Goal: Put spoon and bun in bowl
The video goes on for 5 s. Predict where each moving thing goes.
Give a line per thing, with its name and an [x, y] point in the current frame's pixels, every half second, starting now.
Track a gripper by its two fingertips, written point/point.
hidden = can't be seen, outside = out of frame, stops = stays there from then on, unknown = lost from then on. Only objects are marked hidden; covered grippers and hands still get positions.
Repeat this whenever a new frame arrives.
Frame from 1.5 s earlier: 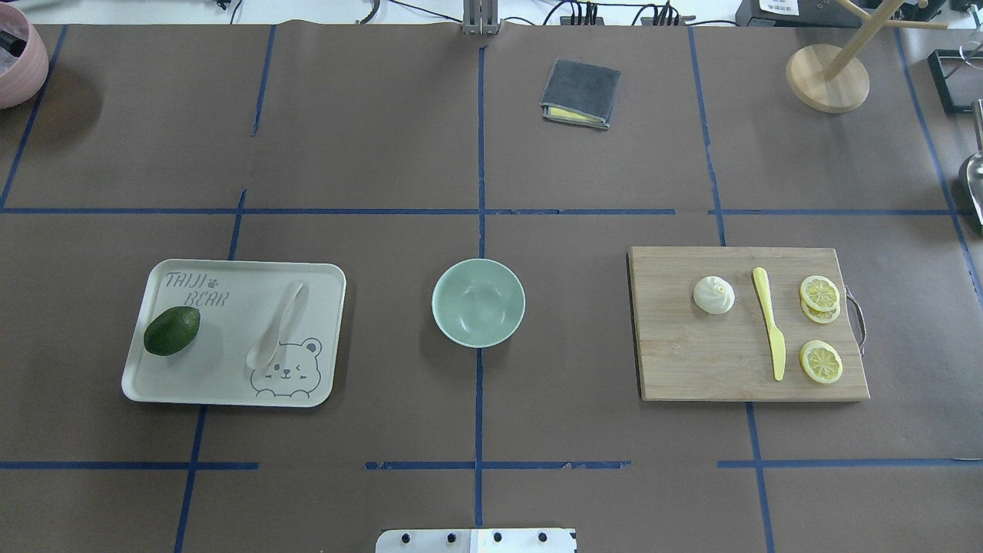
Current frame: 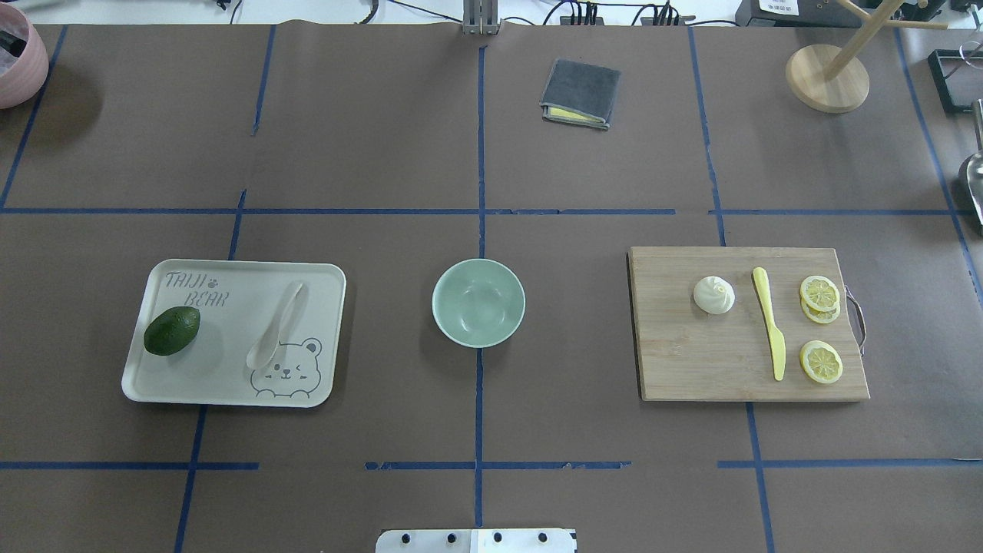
white ceramic spoon: [273, 329] [273, 329] [273, 329] [273, 329] [273, 329] [277, 328] [310, 319] [397, 305] [449, 298] [466, 294] [470, 290]
robot's left gripper: outside [86, 219]/[125, 241] [195, 255]/[240, 276] [248, 292]/[292, 312] [264, 302]/[297, 318] [278, 313]/[291, 320] [320, 300]/[329, 302] [398, 273]/[408, 269] [439, 291]/[449, 286] [451, 284]/[461, 277] [438, 271]/[461, 258]
robot's right gripper: outside outside outside outside [978, 230]/outside [975, 228]/outside [973, 223]/outside [969, 219]/outside [959, 220]/outside [948, 223]/outside [877, 234]/[929, 227]

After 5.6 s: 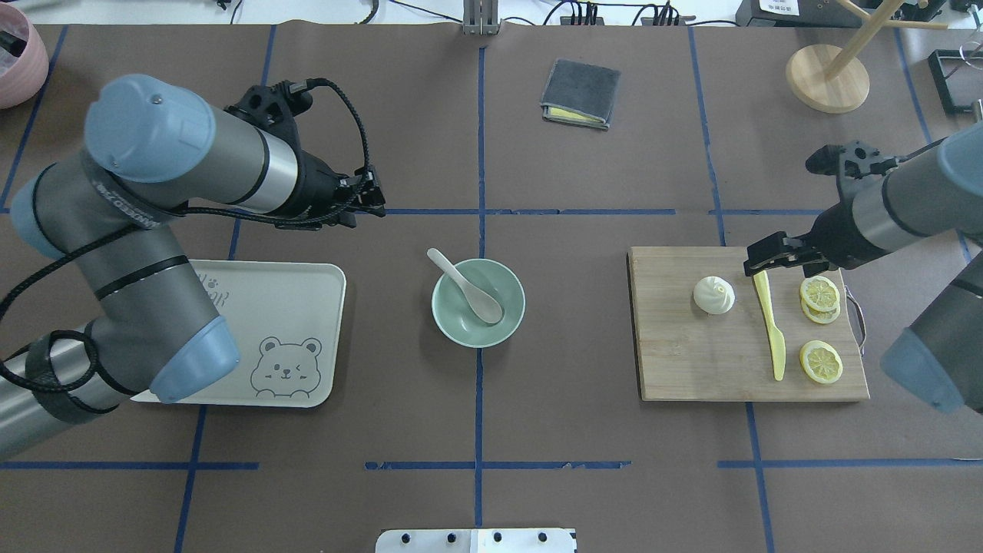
white steamed bun: [713, 295] [713, 295] [713, 295] [687, 295] [598, 296] [508, 296] [481, 312] [468, 323] [468, 313] stops
robot's left gripper: [357, 221]/[384, 211] [322, 219]/[351, 211] [320, 218]/[350, 209] [320, 217]/[349, 209] [264, 189]/[295, 181] [126, 153]/[159, 151] [94, 147]/[128, 147] [83, 151]/[123, 152] outside/[25, 188] outside outside
robot's right gripper: [750, 269]/[805, 270] [699, 300]/[754, 303] [688, 300]/[740, 302] [693, 294]/[728, 296] [631, 263]/[662, 268] [497, 286]/[530, 297] [467, 294]/[503, 307] [467, 277]/[522, 298] [585, 244]/[640, 264] [786, 211]/[844, 220] [966, 215]/outside

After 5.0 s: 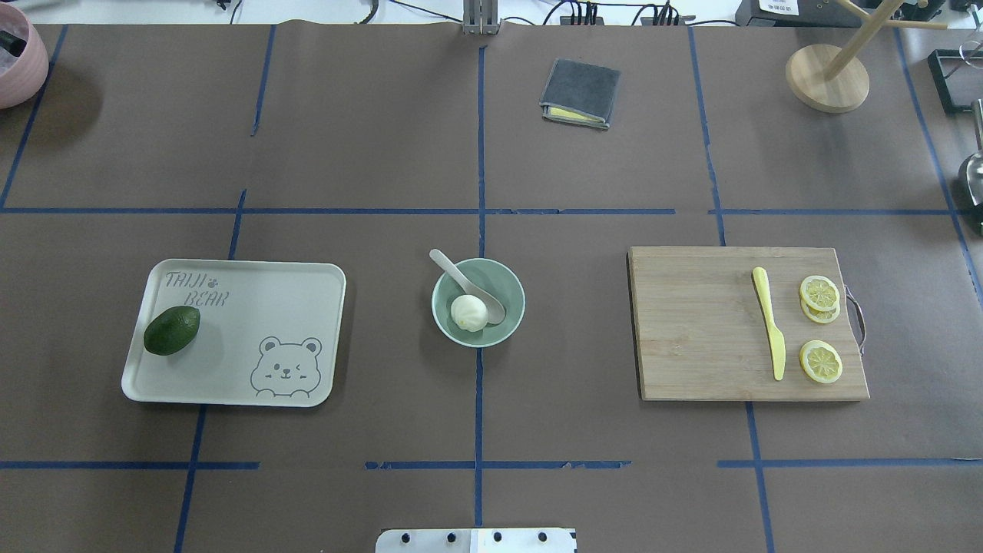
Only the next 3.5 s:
robot's right gripper: [971, 216]/outside outside outside outside outside outside outside outside

